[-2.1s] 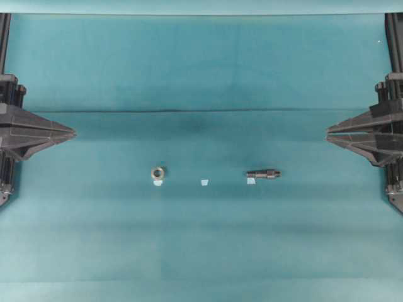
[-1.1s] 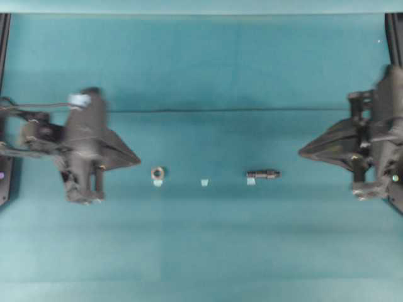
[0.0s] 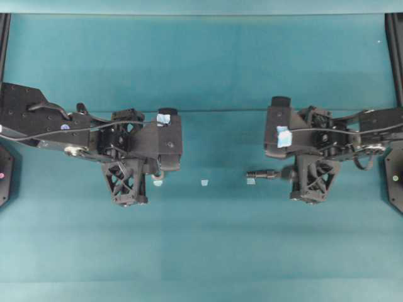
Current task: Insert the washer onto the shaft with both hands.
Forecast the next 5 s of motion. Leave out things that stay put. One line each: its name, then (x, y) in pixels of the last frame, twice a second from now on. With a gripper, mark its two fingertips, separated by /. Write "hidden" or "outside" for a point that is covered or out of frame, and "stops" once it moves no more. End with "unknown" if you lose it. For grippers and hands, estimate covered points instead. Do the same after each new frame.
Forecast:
robot's left gripper: (160, 168)/(160, 169) (158, 151)/(159, 189) (158, 156)/(159, 192) (161, 153)/(162, 189) (161, 155)/(163, 190) (160, 155)/(161, 190) (161, 155)/(163, 190) (161, 157)/(162, 188) (161, 167)/(161, 180) stops
robot's right gripper: (278, 170)/(279, 161) (274, 188)/(278, 146) (269, 190)/(272, 149) (267, 192)/(269, 152) (270, 193)/(271, 154) (270, 192)/(270, 153) (270, 191)/(270, 152) (270, 184)/(270, 159) (267, 174)/(267, 170) (267, 173)/(267, 170) (262, 170)/(262, 166)

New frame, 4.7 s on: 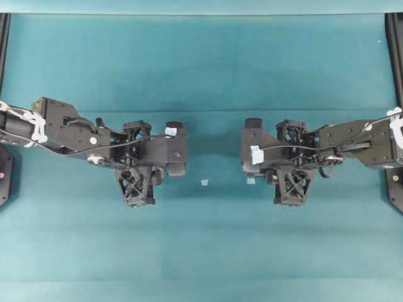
silver washer: (157, 173) (154, 171) (160, 169) (174, 168) (186, 169) (196, 171) (205, 173) (210, 174) (210, 174) (214, 175) (219, 177)
dark metal shaft: (263, 174) (258, 168) (254, 167) (248, 170) (241, 174) (236, 178) (233, 178) (230, 178) (226, 178) stops
robot's left gripper: (161, 167)/(161, 180) (162, 166)/(162, 180) (164, 162)/(164, 177) (178, 158)/(179, 173) (187, 164)/(188, 179) (199, 163)/(200, 177) (207, 164)/(208, 178) (211, 166)/(212, 180) (211, 166)/(212, 181) (214, 167)/(215, 181) (219, 169)/(220, 184)
robot's right gripper: (266, 173)/(266, 169) (261, 169)/(261, 165) (259, 168)/(259, 165) (254, 172)/(254, 168) (246, 175)/(246, 171) (240, 180)/(240, 176) (238, 181)/(238, 177) (236, 181)/(236, 177) (232, 181)/(232, 177) stops

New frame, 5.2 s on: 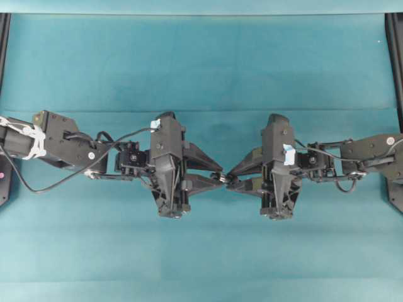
robot's left gripper: (221, 169)/(222, 184) (223, 172)/(224, 186) (226, 174)/(227, 188) (227, 172)/(229, 186) (226, 155)/(231, 193) (211, 155)/(216, 192) (179, 152)/(182, 190) (168, 152)/(171, 190) stops

